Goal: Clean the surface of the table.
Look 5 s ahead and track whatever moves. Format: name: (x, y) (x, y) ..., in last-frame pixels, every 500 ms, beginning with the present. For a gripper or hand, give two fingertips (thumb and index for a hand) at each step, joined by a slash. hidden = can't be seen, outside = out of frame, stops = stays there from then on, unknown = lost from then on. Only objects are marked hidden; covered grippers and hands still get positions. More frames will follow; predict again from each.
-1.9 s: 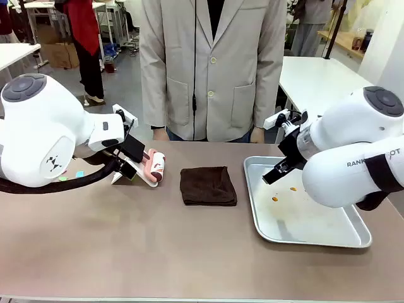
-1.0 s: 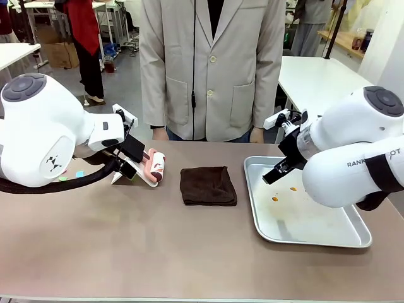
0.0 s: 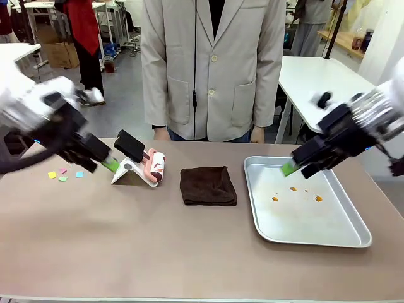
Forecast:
robot's left gripper: (118, 172)/(98, 171) (26, 134)/(21, 150) outside outside outside (24, 112)/(13, 132) (103, 114)/(82, 126) (123, 129)/(102, 137) (130, 138)/(109, 145) (130, 139)/(109, 145) (130, 143)/(109, 150)
robot's right gripper: (302, 176)/(282, 173) (369, 154)/(366, 127) outside outside outside (376, 152)/(361, 128) (284, 152)/(258, 141) (250, 163)/(224, 161) (238, 176)/(213, 174) (238, 175)/(213, 173) (235, 178)/(209, 177)

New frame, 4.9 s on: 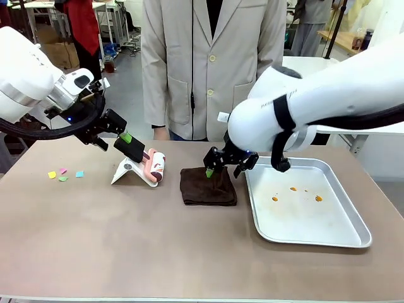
pink lint roller with black handle: (143, 157) (143, 157) (143, 157) (143, 157) (143, 157) (143, 157) (143, 157) (143, 155) (143, 152) (120, 150) (82, 150)
brown cloth: (208, 186) (208, 186) (208, 186) (208, 186) (208, 186) (208, 186) (208, 186) (209, 185) (209, 185) (223, 180) (246, 172)
robot's left gripper: (130, 142)/(109, 149) (131, 143)/(110, 151) (133, 145)/(112, 152) (138, 141)/(117, 150) (138, 142)/(119, 154) (138, 142)/(120, 155) (134, 149)/(130, 152) (134, 148)/(129, 151) (133, 146)/(129, 149) (128, 130)/(125, 134) (95, 126)/(94, 131)
robot's right gripper: (234, 176)/(208, 175) (232, 180)/(206, 179) (228, 181)/(202, 180) (228, 181)/(202, 180) (228, 181)/(202, 180) (228, 182)/(203, 181) (222, 182)/(206, 181) (215, 181)/(211, 180) (214, 181)/(211, 181) (218, 173)/(215, 172) (215, 142)/(213, 139)

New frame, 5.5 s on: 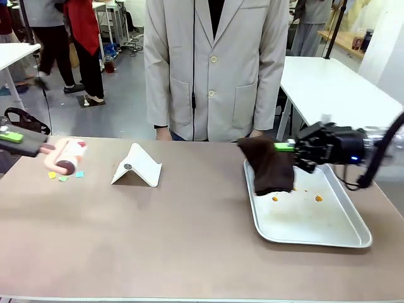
pink lint roller with black handle: (44, 149) (4, 141) (9, 150) stops
brown cloth: (270, 164) (343, 171) (346, 172) (346, 172) (345, 172) (345, 172) (345, 172) (347, 173) (348, 175) (345, 181) (337, 190)
hand on the right: (249, 147)/(252, 154) (249, 147)/(252, 154) (247, 146)/(251, 153) (247, 146)/(251, 153) (243, 140)/(244, 147) (258, 129)/(273, 144) (266, 129)/(285, 146) stops
robot's left gripper: (18, 141)/(16, 148) outside outside stops
robot's right gripper: (278, 152)/(279, 149) (344, 159)/(345, 155) (351, 159)/(351, 156) (350, 161)/(350, 157) (350, 161)/(350, 157) (350, 161)/(350, 157) (350, 161)/(350, 157) (351, 162)/(351, 158) (355, 161)/(354, 157) (345, 168)/(342, 166) (336, 179)/(334, 177)

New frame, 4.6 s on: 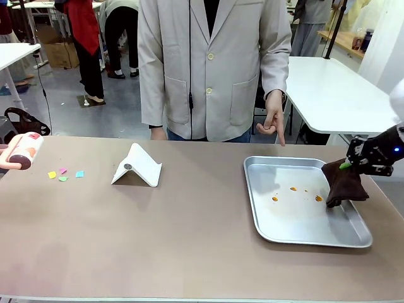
brown cloth: (344, 183) (335, 192) (319, 194) (300, 196) (285, 199) (287, 198) (292, 195) (297, 192) (295, 173) (326, 162) (349, 167)
hand on the left: (166, 145)/(161, 153) (165, 146)/(160, 153) (165, 146)/(160, 153) (160, 146)/(155, 154) (159, 148)/(155, 155) (157, 152)/(152, 159) (154, 153)/(150, 161) (163, 148)/(159, 156) (168, 147)/(163, 154) stops
hand on the right: (265, 128)/(283, 146) (264, 129)/(282, 146) (262, 128)/(280, 145) (252, 116)/(249, 123) (245, 141)/(249, 145) (245, 142)/(250, 146) (245, 144)/(250, 149) (247, 145)/(251, 152) (251, 146)/(255, 153) stops
robot's right gripper: (344, 171)/(342, 168) (332, 180)/(329, 178) (309, 188)/(307, 185) (288, 190)/(285, 188) (271, 194)/(268, 193) (267, 196)/(265, 194) (279, 190)/(276, 188) (287, 187)/(284, 185) (291, 166)/(290, 163) (326, 148)/(326, 144) (386, 165)/(387, 161)

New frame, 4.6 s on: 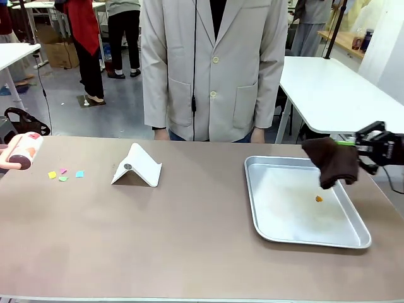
brown cloth: (334, 161) (353, 169) (372, 176) (391, 184) (351, 179) (329, 184) (332, 192) (326, 194) (321, 193) (299, 196) (290, 199)
robot's right gripper: (337, 149)/(338, 145) (394, 168)/(395, 164) (403, 174)/(403, 170) (401, 174)/(402, 170) (355, 168)/(354, 165) (327, 173)/(325, 170) (333, 184)/(330, 182) (322, 192)/(319, 191) (315, 192)/(313, 191) (295, 195)/(293, 193) (287, 197)/(284, 196)

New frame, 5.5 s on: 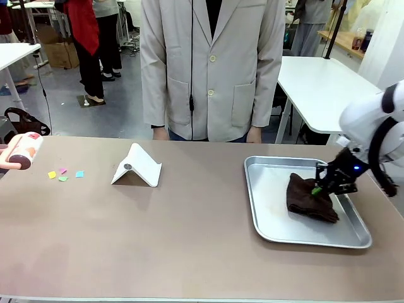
pink lint roller with black handle: (8, 151) (8, 151) (8, 151) (8, 151) (8, 151) (8, 151) (8, 151) (9, 154) (13, 162) (13, 170) (14, 169)
brown cloth: (310, 199) (332, 190) (353, 180) (375, 171) (385, 178) (395, 184) (400, 187) stops
robot's right gripper: (316, 196)/(314, 194) (325, 190)/(323, 187) (327, 170)/(326, 166) (383, 158)/(383, 153) outside outside stops

